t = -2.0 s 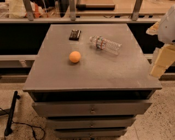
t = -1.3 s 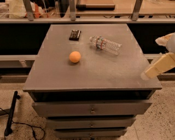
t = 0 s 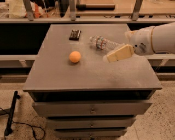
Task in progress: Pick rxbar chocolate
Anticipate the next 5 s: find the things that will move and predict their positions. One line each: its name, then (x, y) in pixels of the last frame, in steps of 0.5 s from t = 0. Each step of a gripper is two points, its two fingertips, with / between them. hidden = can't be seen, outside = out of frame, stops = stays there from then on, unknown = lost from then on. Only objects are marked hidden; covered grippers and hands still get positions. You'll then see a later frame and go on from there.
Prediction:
robot gripper: (105, 59)/(126, 34) (94, 56)/(115, 33) (84, 52)/(105, 31) (76, 50)/(97, 30) (72, 48)/(94, 31) (69, 46)/(91, 31) (66, 45)/(88, 31) (64, 45)/(86, 32) (62, 44)/(84, 32) (59, 44)/(81, 31) (56, 43)/(78, 30)

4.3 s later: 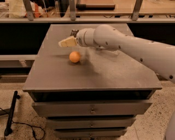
robot gripper: (60, 44)/(82, 31) (57, 43)/(79, 30) (58, 43)/(80, 31) (58, 43)/(81, 32) (58, 44)/(82, 33) (59, 43)/(83, 33) (59, 41)/(82, 32) (63, 39)/(80, 33) (67, 38)/(79, 33) (69, 37)/(77, 33) (69, 37)/(77, 33)

